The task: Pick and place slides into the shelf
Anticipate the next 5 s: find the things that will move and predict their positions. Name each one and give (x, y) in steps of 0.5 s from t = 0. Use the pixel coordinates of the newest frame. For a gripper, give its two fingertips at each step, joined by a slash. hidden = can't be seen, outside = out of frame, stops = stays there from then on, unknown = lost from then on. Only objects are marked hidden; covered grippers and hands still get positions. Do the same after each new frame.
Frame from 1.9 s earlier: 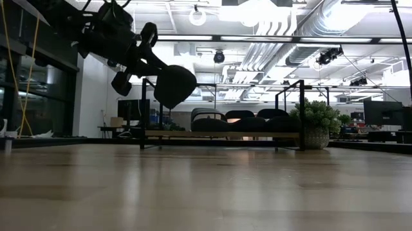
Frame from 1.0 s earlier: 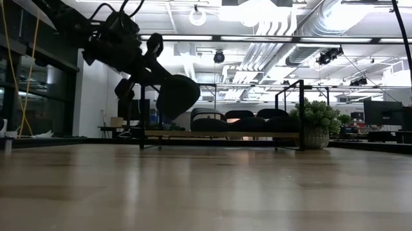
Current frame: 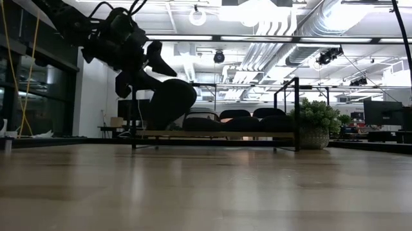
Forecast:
gray slide sandal: (171, 103) (162, 109) (156, 113) (156, 113) (156, 113) (156, 113) (156, 113) (156, 114) (156, 113) (159, 110) (164, 107)
black slide sandal: (239, 121) (234, 121) stops
black slide sandal: (274, 120) (269, 120) (265, 119) stops
robot's left gripper: (172, 82)/(165, 93) (165, 97)/(152, 105) (177, 71)/(166, 82) (143, 71)/(139, 78) (133, 59)/(130, 53) (136, 53)/(133, 45) stops
robot's right gripper: outside outside outside (192, 9)/(191, 17) (192, 68)/(193, 65) (179, 78)/(183, 72) (164, 95)/(170, 87) (161, 102)/(167, 94) (163, 100)/(165, 98) (173, 98)/(173, 98) (180, 94)/(180, 94)

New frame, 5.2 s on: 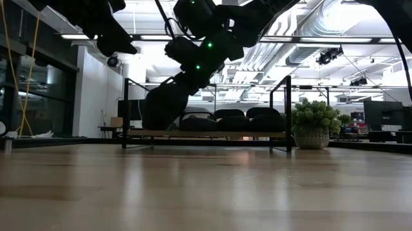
gray slide sandal: (165, 107) (161, 115) (158, 119) stops
robot's right gripper: (181, 93)/(181, 93) (171, 96)/(171, 96) (153, 100)/(156, 99) (155, 107)/(155, 107) (160, 108)/(161, 108) (156, 106)/(156, 106) (156, 116)/(156, 116) (159, 116)/(159, 116) (161, 114)/(161, 114) (153, 114)/(153, 114) (136, 92)/(136, 92)

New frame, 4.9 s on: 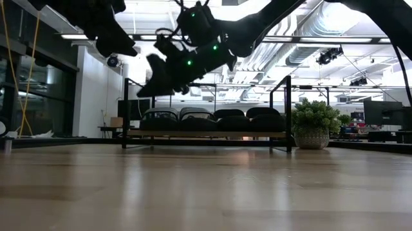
robot's left gripper: (137, 55)/(135, 48) (135, 56)/(133, 48) (147, 63)/(146, 57) (163, 33)/(160, 23) (161, 36)/(158, 25) (162, 25)/(158, 14) outside outside outside outside outside
robot's right gripper: (138, 96)/(138, 96) (138, 66)/(138, 66) (139, 43)/(139, 43) (157, 12)/(157, 12) (161, 9)/(161, 9) (168, 12)/(168, 12) outside outside outside outside outside

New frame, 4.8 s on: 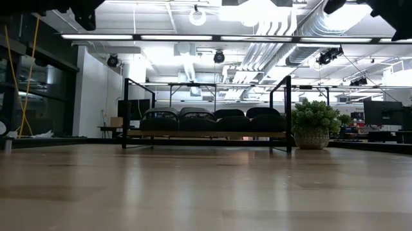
robot's left gripper: outside outside outside (100, 13)/outside (101, 19)/(88, 5) (102, 21)/(89, 8) (103, 27)/(91, 15) (103, 29)/(91, 17) (104, 36)/(92, 25) (105, 40)/(93, 31) (108, 52)/(98, 44)
robot's right gripper: outside outside outside outside outside outside outside outside (337, 14)/(337, 14) (336, 24)/(336, 24) (321, 58)/(321, 58)

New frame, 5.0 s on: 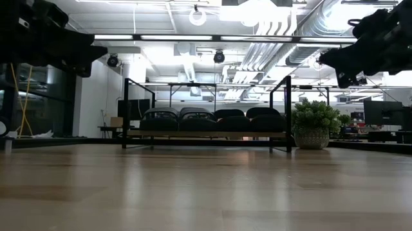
robot's left gripper: (108, 52)/(98, 44) (110, 55)/(102, 47) (113, 63)/(109, 56) stops
robot's right gripper: (321, 58)/(321, 58) (320, 61)/(320, 61) (316, 67)/(316, 67) stops

